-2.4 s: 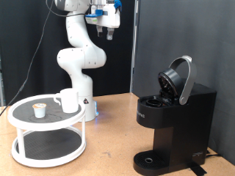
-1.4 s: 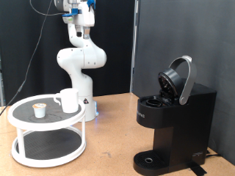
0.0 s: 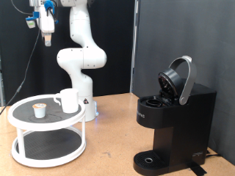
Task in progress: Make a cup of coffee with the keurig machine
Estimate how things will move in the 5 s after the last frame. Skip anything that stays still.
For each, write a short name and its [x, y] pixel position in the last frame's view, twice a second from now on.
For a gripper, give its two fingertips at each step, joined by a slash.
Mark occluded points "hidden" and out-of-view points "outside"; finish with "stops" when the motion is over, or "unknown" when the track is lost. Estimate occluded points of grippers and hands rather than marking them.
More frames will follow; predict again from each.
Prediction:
white coffee pod with orange lid: [40, 110] [40, 110] [40, 110] [40, 110] [40, 110] [40, 110] [40, 110] [40, 110] [40, 111] [39, 109] [41, 104]
gripper: [45, 42]/[47, 45] [43, 44]/[45, 47] [33, 51]/[34, 55] [28, 68]/[28, 73] [31, 74]/[31, 80] [35, 86]/[37, 93] [40, 94]/[42, 101] [39, 99]/[41, 107] [39, 104]/[41, 112] [40, 106]/[40, 110] [37, 98]/[37, 102]

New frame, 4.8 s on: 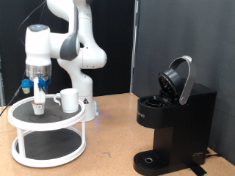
white coffee pod with orange lid: [39, 107] [45, 99] [51, 92] [57, 84] [67, 81] [92, 69] [105, 65] [122, 58] [136, 54] [140, 56] [145, 65]
gripper: [39, 103]/[39, 108] [34, 90]/[34, 93] [39, 88]/[39, 91] [56, 80]/[56, 83] [66, 77]/[67, 79] [89, 66]/[91, 67] [100, 64]/[102, 64] [119, 55]/[123, 56] [133, 51]/[137, 51] [135, 52]/[140, 53] [142, 62]/[147, 64]

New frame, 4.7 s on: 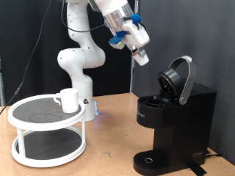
white coffee pod with orange lid: [141, 58] [147, 70] [150, 81] [150, 89] [149, 95] [152, 96] [152, 97] [154, 103] stops
gripper: [137, 55]/[142, 56] [144, 67]/[149, 69] [147, 78]/[152, 80] [147, 85]/[152, 88] [147, 90]/[151, 94] [149, 91]/[154, 95] [149, 93]/[154, 96] [148, 91]/[158, 97] [145, 82]/[155, 87] [147, 73]/[156, 77] [144, 57]/[154, 60]

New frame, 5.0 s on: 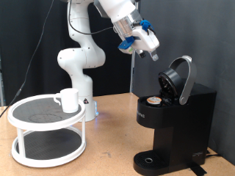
gripper: [144, 57]/[154, 60] [152, 50]/[162, 51] [170, 39]/[183, 38] [180, 39]/[194, 39] [183, 40]/[198, 40] [188, 43]/[204, 44] [190, 48]/[206, 50] [192, 50]/[200, 51] [192, 54]/[193, 54] [190, 58]/[190, 58] [187, 56]/[187, 56]

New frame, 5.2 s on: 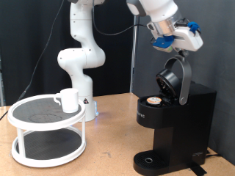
black Keurig lid with silver handle: [174, 80] [169, 82] [166, 85] [164, 88] [162, 92] [162, 95] stops
gripper: [183, 55]/[183, 55] [171, 59]/[171, 59] [160, 64]/[160, 64] [153, 69]/[153, 69] [146, 77]/[146, 77] [140, 88]/[140, 88] [138, 95]/[138, 95] [140, 95]/[140, 95] [141, 92]/[141, 92] [141, 77]/[141, 77] [138, 76]/[138, 76]

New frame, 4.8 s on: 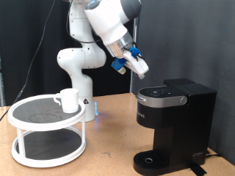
gripper: [141, 77]/[141, 77] [131, 75]/[131, 75] [125, 73]/[125, 73] [116, 73]/[116, 73] [106, 71]/[106, 71] [98, 66]/[98, 66] [83, 61]/[83, 61] [80, 60]/[80, 60] [67, 59]/[67, 59] [61, 61]/[61, 61] [57, 62]/[57, 62]

